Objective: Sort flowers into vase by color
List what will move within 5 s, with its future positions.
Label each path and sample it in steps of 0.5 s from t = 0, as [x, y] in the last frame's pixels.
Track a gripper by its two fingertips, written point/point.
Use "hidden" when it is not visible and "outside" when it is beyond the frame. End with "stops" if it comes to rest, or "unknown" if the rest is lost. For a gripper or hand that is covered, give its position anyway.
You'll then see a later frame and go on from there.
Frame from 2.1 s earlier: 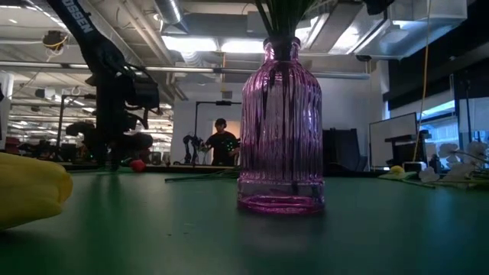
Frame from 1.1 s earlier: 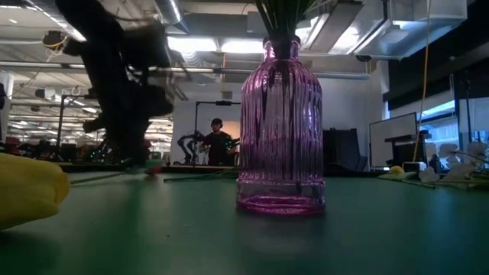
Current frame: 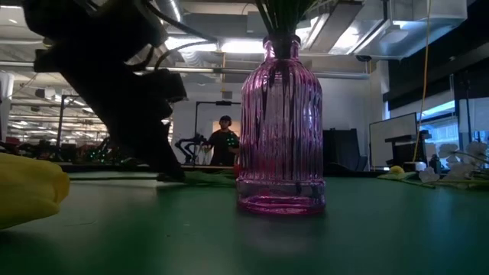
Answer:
purple ribbed glass vase: [281, 130] [281, 130] [281, 130] [281, 130] [281, 130] [281, 130] [281, 130] [281, 130] [272, 130] [263, 130] [259, 131]
red tulip: [185, 177] [203, 142] [221, 107] [235, 105] [246, 116] [249, 105] [307, 55] hidden hidden [303, 27] [288, 11]
robot's left gripper: [182, 172]/[185, 174] [189, 184]/[190, 184] [235, 75]/[236, 74] [259, 87]/[259, 86] [274, 93]/[275, 92] [276, 81]/[277, 78] [224, 84]/[223, 72] outside [126, 74]/[121, 62] [143, 88]/[139, 77] [172, 54]/[169, 43]
robot's right gripper: outside outside [475, 10]/[402, 39] [330, 95]/[327, 107] [283, 72]/[284, 87] [277, 73]/[278, 75] [307, 39]/[307, 40] outside outside outside outside

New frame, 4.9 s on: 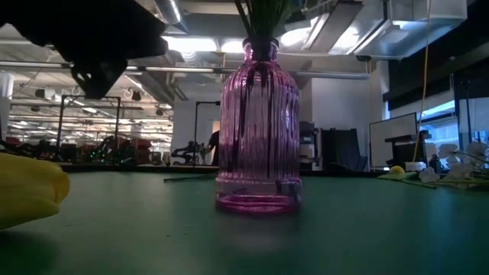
purple ribbed glass vase: [259, 131] [248, 132] [233, 134] [236, 135] [237, 135] [235, 135] [229, 136] stops
red tulip: [290, 11] [276, 11] [265, 12] [265, 21] [249, 37] [236, 51] [224, 45] [219, 42] stops
robot's left gripper: [164, 44]/[159, 31] [209, 65]/[208, 56] [216, 62]/[215, 54] [221, 66]/[220, 57] [222, 67]/[222, 59] [223, 66]/[222, 58] [205, 28]/[203, 17] outside outside outside outside

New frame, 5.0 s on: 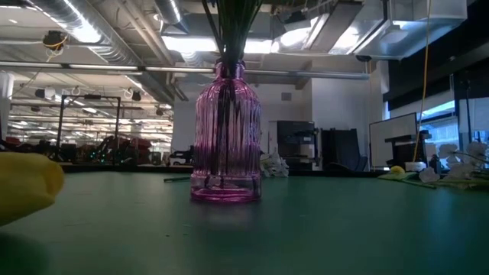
robot's left gripper: outside outside outside outside outside outside outside outside outside outside [103, 127]/[101, 122]

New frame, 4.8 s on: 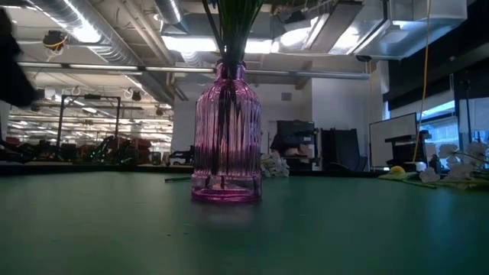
robot's left gripper: [34, 101]/[23, 90] [163, 144]/[166, 145] [122, 150]/[122, 155] [88, 104]/[92, 101] [167, 139]/[174, 136] [204, 163]/[214, 162] [208, 177]/[215, 178] [197, 138]/[197, 138] [193, 102]/[194, 101] [215, 168]/[225, 167] [205, 183]/[206, 183]

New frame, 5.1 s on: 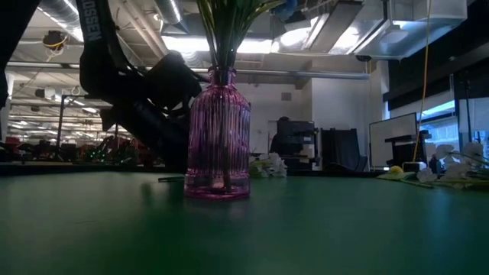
robot's left gripper: [204, 183]/[205, 183] [187, 75]/[187, 75] outside outside outside outside outside outside outside outside outside

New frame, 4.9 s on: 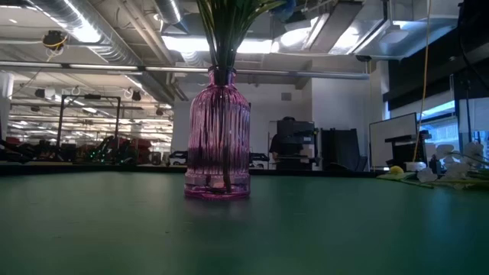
white flower sprig: [458, 167] [458, 167] [458, 167] [458, 167] [458, 167] [458, 167] [458, 167] [458, 167] [458, 167] [442, 166] [416, 162]
robot's right gripper: outside outside outside outside outside outside outside [404, 72]/[408, 72] [446, 163]/[465, 159] [460, 187]/[472, 182] [360, 89]/[361, 91]

